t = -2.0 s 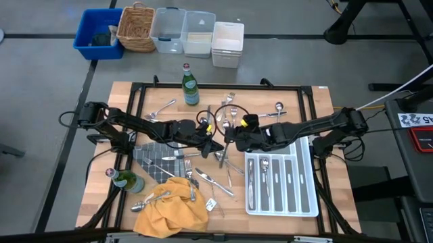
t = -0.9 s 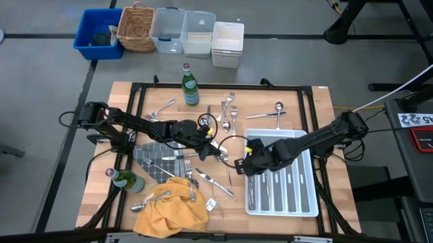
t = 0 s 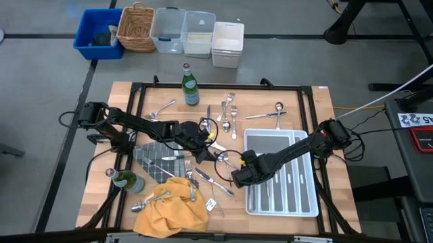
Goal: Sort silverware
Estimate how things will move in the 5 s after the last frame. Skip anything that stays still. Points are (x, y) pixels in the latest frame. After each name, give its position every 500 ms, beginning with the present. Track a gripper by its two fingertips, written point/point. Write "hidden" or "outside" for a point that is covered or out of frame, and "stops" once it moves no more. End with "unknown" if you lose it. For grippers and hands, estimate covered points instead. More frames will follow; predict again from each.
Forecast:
silver spoon: hidden hidden hidden hidden (166, 126) (166, 126) (166, 126) (168, 127) (166, 126) (175, 125) (191, 136)
robot's left gripper: (215, 160)/(215, 161) (215, 158)/(216, 159) (209, 150)/(210, 150) (195, 140)/(195, 141) (170, 127)/(171, 128) (167, 124)/(167, 130) (166, 123)/(166, 129) (165, 126)/(165, 129) (166, 128)/(166, 128) (178, 126)/(178, 126) (192, 135)/(192, 135)
robot's right gripper: (247, 172)/(249, 171) (247, 171)/(249, 170) (245, 166)/(248, 165) (240, 160)/(242, 159) (236, 152)/(238, 151) (235, 152)/(238, 151) (235, 152)/(237, 151) (235, 152)/(237, 151) (235, 153)/(237, 151) (232, 151)/(235, 149) (219, 142)/(222, 140)

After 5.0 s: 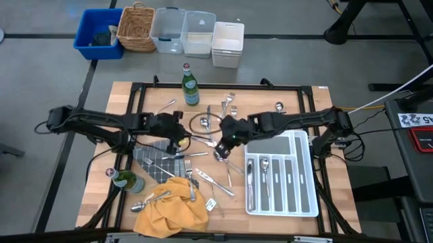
silver spoon: (191, 136) (197, 137) (202, 138) (202, 142) (202, 145) (202, 144) (204, 143) (205, 138) (206, 138) (210, 136) (240, 138)
robot's left gripper: (192, 135)/(192, 135) (197, 136)/(197, 136) (201, 135)/(201, 135) (202, 135)/(202, 135) (202, 142)/(202, 142) (202, 141)/(202, 141) (202, 139)/(201, 139) (202, 134)/(202, 135) (202, 136)/(202, 136) (203, 131)/(203, 136) (200, 121)/(202, 127)
robot's right gripper: (219, 142)/(222, 140) (208, 134)/(210, 133) (203, 141)/(205, 140) (204, 142)/(205, 141) (204, 141)/(205, 141) (204, 142)/(205, 142) (204, 144)/(206, 143) (204, 144)/(206, 143) (207, 144)/(207, 143) (211, 142)/(212, 142) (246, 144)/(246, 144)

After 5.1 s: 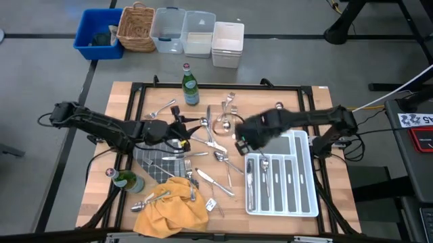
silver spoon: (248, 138) (266, 173) (265, 175) (265, 178) stops
silver fork: (160, 110) (160, 110) hidden hidden hidden hidden (160, 110) (160, 110) (160, 111) (162, 113) (165, 117)
robot's left gripper: (200, 119)/(201, 125) (196, 109)/(199, 114) (189, 103)/(192, 107) (172, 106)/(175, 108) (159, 101)/(163, 103) (159, 108)/(162, 111) (160, 106)/(163, 109) (159, 107)/(162, 110) (159, 111)/(160, 111) (158, 115)/(159, 116) (166, 118)/(166, 119)
robot's right gripper: (255, 147)/(255, 147) (268, 177)/(268, 177) (265, 185)/(265, 185) (266, 185)/(267, 185) (264, 185)/(269, 185) (263, 186)/(268, 186) (263, 181)/(268, 181) (255, 169)/(261, 167) (252, 164)/(257, 162) (252, 164)/(257, 161) (257, 149)/(262, 146)

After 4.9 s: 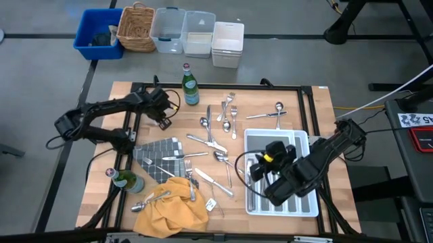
silver fork: (163, 115) (174, 124) (192, 136) (201, 140) (205, 142) (205, 141) (204, 138) (202, 137) (202, 135) (216, 132) (254, 129)
robot's left gripper: (164, 117)/(164, 117) (174, 126)/(174, 126) (197, 137)/(197, 137) (200, 137)/(200, 137) (198, 141)/(198, 141) (198, 140)/(198, 140) (199, 134)/(199, 134) (199, 134)/(199, 134) (199, 132)/(199, 135) (201, 127)/(201, 133) (199, 128)/(200, 133)
robot's right gripper: (256, 153)/(261, 151) (265, 129)/(270, 127) (248, 127)/(251, 125) (218, 136)/(220, 136) (207, 141)/(209, 142) (205, 141)/(208, 141) (205, 144)/(208, 144) (206, 142)/(206, 142) (208, 141)/(208, 141) (224, 140)/(224, 140) (267, 139)/(267, 139)

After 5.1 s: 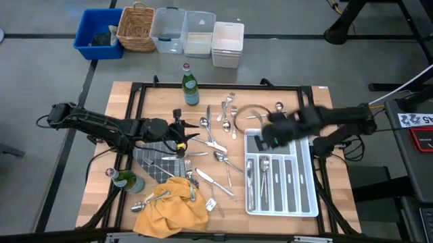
silver fork: (261, 129) (271, 160) (276, 176) stops
robot's left gripper: (199, 128)/(200, 133) (199, 127)/(200, 133) (198, 128)/(199, 134) (197, 129)/(198, 134) (197, 130)/(198, 135) (190, 144)/(190, 149) (184, 159)/(184, 163) (186, 163)/(186, 167) (186, 162)/(186, 166) (187, 158)/(187, 163) (187, 162)/(187, 166)
robot's right gripper: (270, 145)/(270, 145) (275, 181)/(275, 181) (281, 186)/(281, 186) (281, 189)/(281, 189) (281, 191)/(285, 191) (281, 194)/(285, 193) (274, 187)/(278, 186) (271, 185)/(275, 184) stops

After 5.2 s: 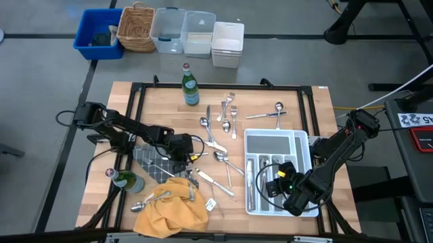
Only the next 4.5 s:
large silver fork: (190, 180) (202, 177) (214, 173) (234, 168) (255, 173) (270, 182) (279, 186) stops
robot's left gripper: (188, 163)/(188, 165) (195, 164)/(195, 164) (211, 156)/(211, 156) (227, 148)/(227, 148) (249, 154)/(249, 154) (266, 163)/(266, 163) (276, 174)/(276, 174) (275, 169)/(275, 170) (276, 163)/(275, 167) (276, 153)/(275, 158)
robot's right gripper: (271, 184)/(275, 183) (271, 184)/(275, 183) (270, 181)/(274, 180) (264, 165)/(267, 165) (263, 159)/(266, 160) (269, 150)/(272, 151) (269, 150)/(272, 151) (269, 150)/(272, 151) (269, 150)/(272, 151) (276, 141)/(279, 142)

